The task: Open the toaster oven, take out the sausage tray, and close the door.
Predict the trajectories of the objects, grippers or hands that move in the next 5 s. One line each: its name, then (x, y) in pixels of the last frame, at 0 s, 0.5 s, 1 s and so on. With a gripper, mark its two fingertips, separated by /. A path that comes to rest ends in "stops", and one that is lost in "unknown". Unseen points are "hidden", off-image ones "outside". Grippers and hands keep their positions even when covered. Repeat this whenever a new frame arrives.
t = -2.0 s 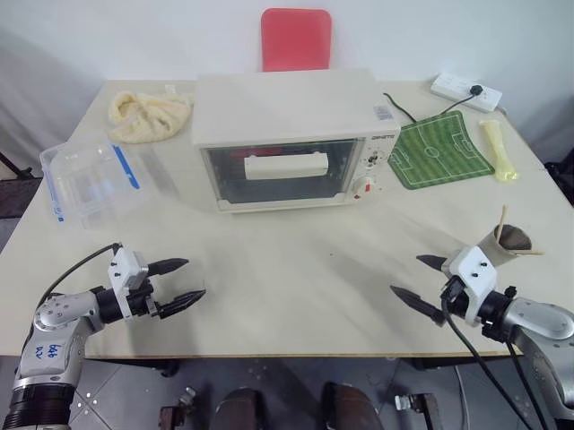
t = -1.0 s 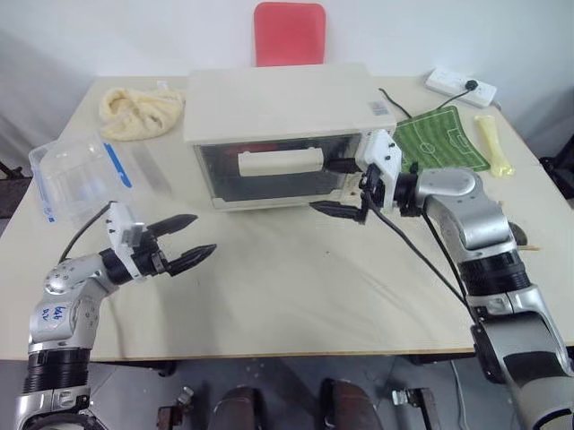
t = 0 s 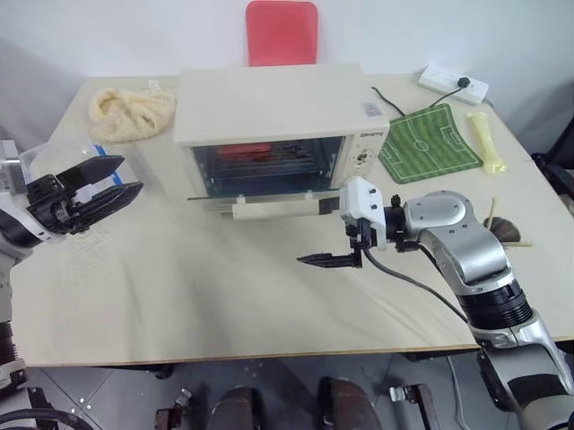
glass toaster oven door with white handle: (270, 201) (274, 206) (278, 213) (282, 231) (274, 240) (267, 242) stops
ribbed metal baking tray: (264, 151) (268, 152) (272, 152) (276, 152) (270, 152) (262, 152) (260, 153) (261, 153) (258, 156) (259, 158) (261, 162)
red sausage: (244, 148) (248, 148) (252, 149) (257, 148) (250, 148) (241, 149) (239, 149) (240, 150) (238, 152) (239, 153) (241, 156)
left gripper: (125, 158)/(143, 185) (174, 179)/(182, 192) (210, 200)/(211, 203) (231, 231)/(232, 234) (241, 253)/(242, 255) (235, 219)/(239, 228) (196, 204)/(217, 226) (191, 206)/(216, 228) (195, 201)/(220, 224) (215, 181)/(234, 210) (211, 159)/(228, 188)
right gripper: (310, 207)/(296, 259) (313, 218)/(301, 266) (334, 234)/(327, 277) (390, 246)/(386, 289) (316, 184)/(298, 220) (276, 161)/(271, 183) (266, 164)/(262, 182) (266, 169)/(263, 182) (264, 173)/(263, 178) (264, 174)/(263, 178) (265, 179)/(264, 183)

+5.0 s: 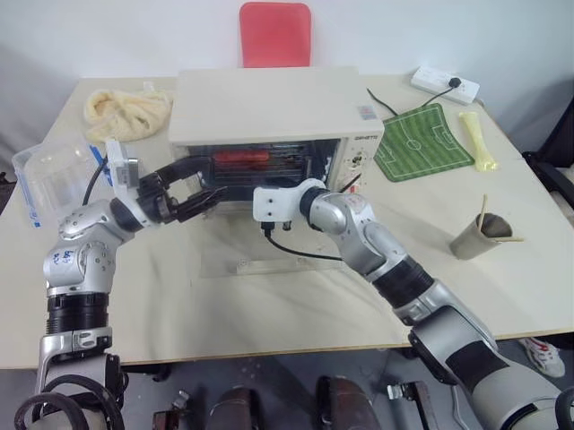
ribbed metal baking tray: (261, 162) (262, 175) (265, 186) (270, 193) (268, 196) (270, 213) (270, 221) (268, 223) (265, 231) (259, 239) (254, 252)
red sausage: (241, 156) (241, 170) (243, 182) (249, 188) (248, 190) (243, 211) (242, 220) (240, 222) (237, 231) (235, 238) (234, 251)
left gripper: (211, 159)/(228, 188) (214, 158)/(232, 187) (213, 156)/(232, 185) (211, 158)/(229, 186) (208, 164)/(224, 188) (199, 195)/(200, 205) (201, 212)/(196, 221) (210, 214)/(205, 235) (218, 224)/(214, 234) (223, 230)/(220, 235) (223, 245)/(220, 248)
right gripper: (265, 179)/(264, 183) (266, 193)/(266, 197) (269, 208)/(269, 212) (274, 216)/(275, 219) (277, 219)/(278, 223) (281, 236)/(283, 241) (284, 243)/(286, 248) (284, 245)/(286, 249) (282, 251)/(284, 255) (282, 251)/(285, 261) (282, 235)/(291, 274)

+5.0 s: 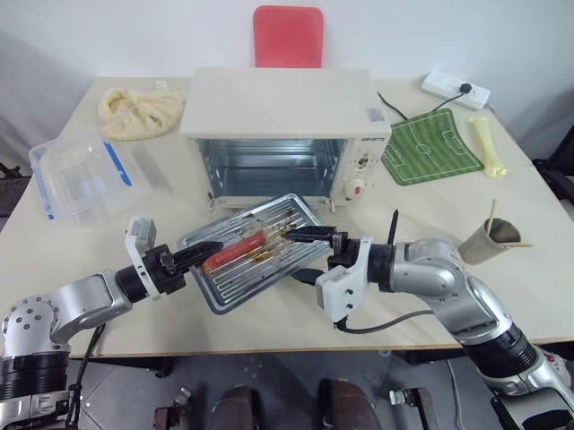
glass toaster oven door with white handle: (272, 239) (272, 239) (272, 239) (268, 238) (268, 238) (270, 234) (271, 169) (277, 169) (284, 168) (279, 168) (277, 168)
ribbed metal baking tray: (254, 252) (236, 274) (213, 272) (183, 271) (129, 275) (105, 274) (117, 286) (176, 287) (236, 281) (241, 291) (234, 298)
red sausage: (234, 251) (218, 274) (198, 277) (175, 279) (163, 298) (143, 290) (152, 299) (198, 303) (245, 301) (245, 314) (241, 324)
left gripper: (223, 245)/(220, 248) (204, 269)/(201, 272) (182, 273)/(180, 278) (155, 279)/(154, 283) (100, 291)/(99, 297) (78, 295)/(79, 300) (91, 307)/(92, 314) (148, 294)/(147, 300) (205, 277)/(201, 282) (206, 283)/(202, 287) (198, 288)/(194, 293)
right gripper: (282, 235)/(291, 274) (326, 222)/(331, 273) (348, 254)/(349, 257) (351, 258)/(352, 261) (335, 252)/(336, 254) (321, 251)/(322, 254) (316, 190)/(317, 193) (329, 189)/(330, 192) (343, 192)/(343, 195) (349, 212)/(349, 215) (355, 227)/(356, 230)

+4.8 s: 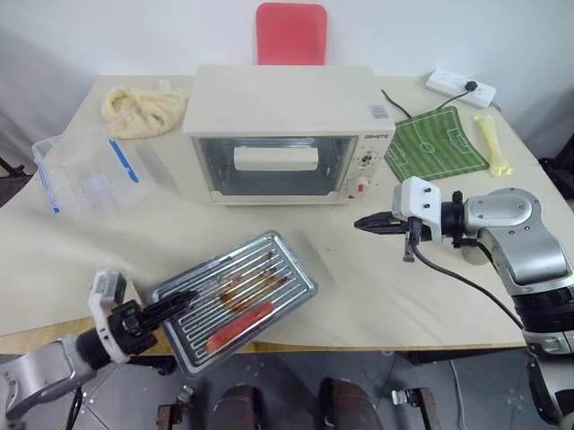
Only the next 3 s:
ribbed metal baking tray: (232, 302) (235, 292) (239, 283) (283, 282) (298, 277) (295, 276) (291, 277)
red sausage: (239, 326) (243, 322) (247, 318) (282, 310) (298, 300) (295, 297) (290, 297)
left gripper: (198, 293)/(195, 297) (198, 280)/(194, 285) (197, 268)/(193, 273) (247, 263)/(243, 266) (267, 258)/(262, 261) (255, 243)/(246, 251) (228, 236)/(219, 241)
right gripper: (353, 223)/(354, 226) (357, 233)/(358, 236) (361, 243)/(362, 245) (383, 247)/(382, 258) (401, 229)/(394, 263) (403, 220)/(394, 261) (399, 217)/(391, 258)

